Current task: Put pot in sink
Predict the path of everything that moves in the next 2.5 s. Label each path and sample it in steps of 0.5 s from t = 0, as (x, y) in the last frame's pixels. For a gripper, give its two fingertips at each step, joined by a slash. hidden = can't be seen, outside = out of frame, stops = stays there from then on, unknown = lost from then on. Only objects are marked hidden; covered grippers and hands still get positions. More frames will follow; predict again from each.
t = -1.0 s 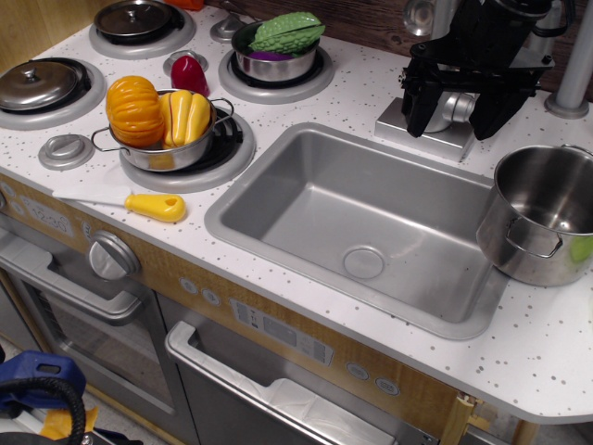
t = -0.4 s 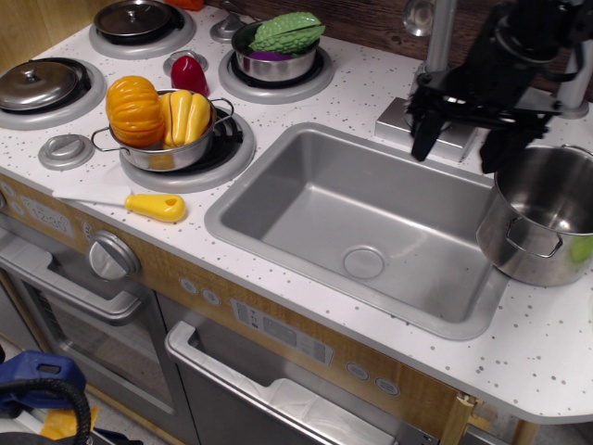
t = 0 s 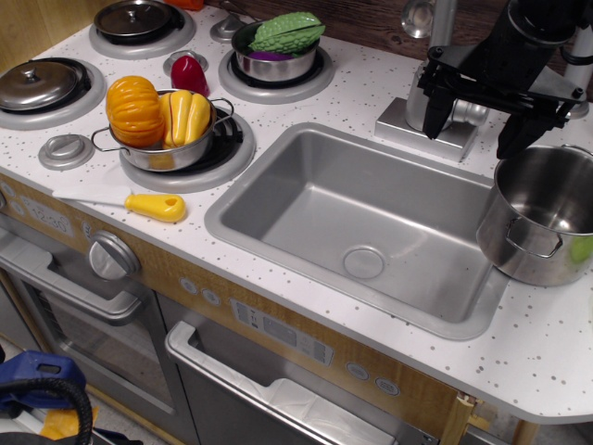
tall stainless steel pot: (543, 214) (540, 212) (537, 209) (534, 206) (460, 192) (396, 200)
black robot gripper: (431, 137)/(503, 158) (442, 156)/(497, 169) (453, 174)/(492, 180) (464, 193)/(486, 191) (401, 171)/(418, 169) (340, 176)/(355, 177)

